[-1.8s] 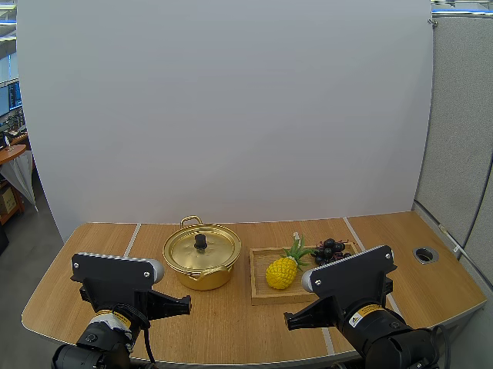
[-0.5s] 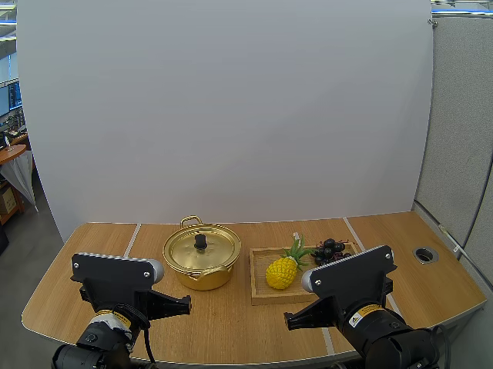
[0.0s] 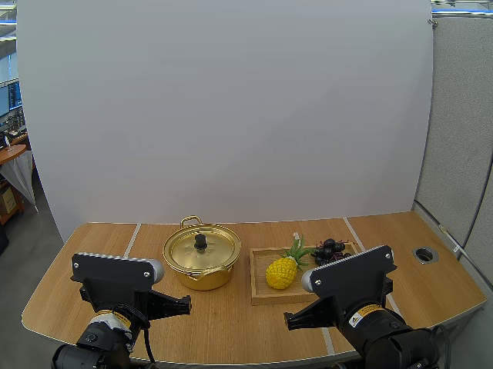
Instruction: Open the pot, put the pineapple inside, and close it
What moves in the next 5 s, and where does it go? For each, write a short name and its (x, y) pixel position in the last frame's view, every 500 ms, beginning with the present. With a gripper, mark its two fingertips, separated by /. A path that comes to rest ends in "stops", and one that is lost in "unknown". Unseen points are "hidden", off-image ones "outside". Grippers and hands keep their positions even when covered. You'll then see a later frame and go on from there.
gold pot lid with black knob: (202, 248) (202, 248) (202, 248) (202, 248) (202, 248) (202, 248) (202, 248) (202, 248) (202, 248) (202, 248) (197, 215)
robot's left gripper: (149, 273)/(149, 273) (149, 273)/(149, 273) (122, 193)/(122, 193) (108, 167)/(108, 167) (139, 189)/(139, 189) (128, 198)/(167, 199) (148, 196)/(180, 217) (183, 208)/(206, 227) (190, 224)/(210, 240) (192, 231)/(211, 247) (201, 239)/(209, 245)
robot's right gripper: (325, 288)/(325, 288) (323, 288)/(323, 288) (323, 226)/(323, 226) (312, 200)/(312, 200) (301, 222)/(301, 222) (279, 233)/(318, 232) stops

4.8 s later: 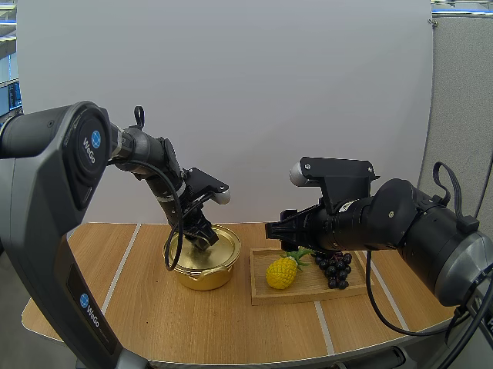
gold pot lid with black knob: (202, 248) (189, 166) (177, 85) (167, 20) hidden hidden hidden hidden hidden hidden hidden
robot's left gripper: (201, 239)/(207, 244) (203, 222)/(210, 227) (181, 89)/(190, 97) outside outside stops
robot's right gripper: (279, 233)/(318, 232) (279, 233)/(318, 232) (279, 233)/(318, 232) (279, 233)/(318, 232) (271, 228)/(310, 232) (274, 205)/(310, 220) (256, 225)/(292, 241) (265, 242)/(299, 257) (270, 249)/(301, 266) (276, 258)/(305, 275) (272, 257)/(300, 274)

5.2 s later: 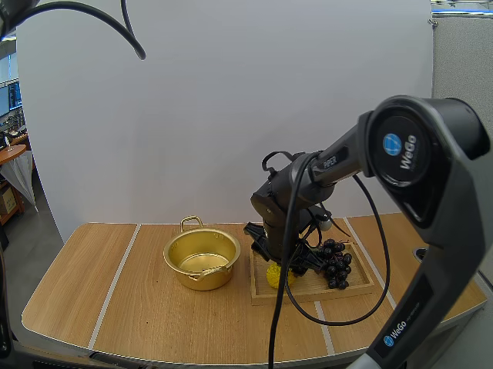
yellow toy pineapple: (287, 267) (287, 268) (289, 267) (284, 258) (223, 201) (200, 218) (203, 238) (205, 256) stops
robot's right gripper: (271, 261)/(299, 277) (271, 269)/(299, 285) (275, 268)/(300, 282) (273, 262)/(298, 277) (213, 211)/(244, 212) (191, 231)/(220, 224) (197, 257)/(223, 247) (199, 266)/(225, 256) (197, 264)/(227, 252) (197, 213)/(231, 203) (225, 191)/(264, 180)

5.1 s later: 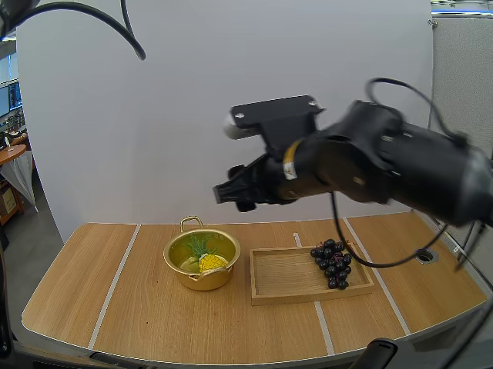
gold pot lid with black knob: hidden hidden hidden hidden hidden hidden (171, 54) (183, 104) (187, 125) (190, 154) (196, 203)
robot's left gripper: outside outside outside outside outside outside (163, 32)/(174, 40) (178, 80)/(188, 87) (178, 99)/(188, 106) (190, 138)/(198, 144) (197, 195)/(203, 202)
robot's right gripper: (233, 191)/(274, 180) (278, 206)/(322, 192) (296, 219)/(339, 210) (317, 228)/(317, 228) (328, 226)/(328, 226) (328, 225)/(328, 225) (329, 226)/(329, 226) (310, 231)/(310, 231) (278, 231)/(278, 231) (271, 212)/(271, 212) (271, 212)/(271, 212)

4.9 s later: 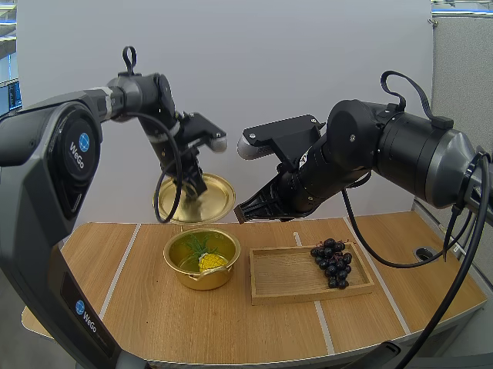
gold pot lid with black knob: (194, 198) (205, 222) (200, 227) (202, 234) (204, 242) (206, 247) (203, 248) stops
robot's left gripper: (195, 190)/(201, 197) (206, 211)/(211, 218) (197, 216)/(202, 223) (203, 219)/(208, 226) (204, 233)/(209, 240) (205, 238)/(210, 245) (203, 239)/(207, 246) (202, 239)/(207, 248) (195, 190)/(208, 210) (170, 106)/(193, 135) (141, 60)/(144, 63)
robot's right gripper: (271, 212)/(271, 212) (271, 212)/(271, 212) (271, 212)/(271, 212) (271, 212)/(271, 212) (271, 212)/(271, 212) (271, 213)/(271, 213) (270, 213)/(270, 213) (268, 213)/(268, 213) (268, 213)/(268, 213) (270, 205)/(270, 205) (277, 184)/(277, 184)

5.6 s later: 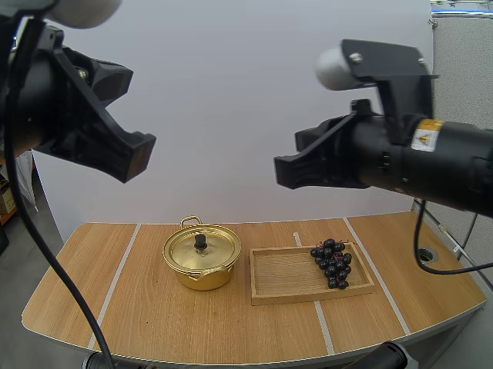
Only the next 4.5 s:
robot's left gripper: (124, 85)/(124, 86) (99, 83)/(100, 83) (70, 121)/(70, 121) (121, 191)/(121, 191) (141, 237)/(142, 237) (141, 245)/(141, 245) (145, 272)/(145, 272) stops
robot's right gripper: (288, 159)/(288, 159) (350, 119)/(350, 119) (374, 116)/(374, 116) (348, 194)/(348, 194) (336, 263)/(336, 263) (338, 272)/(338, 272) (337, 282)/(337, 282) stops

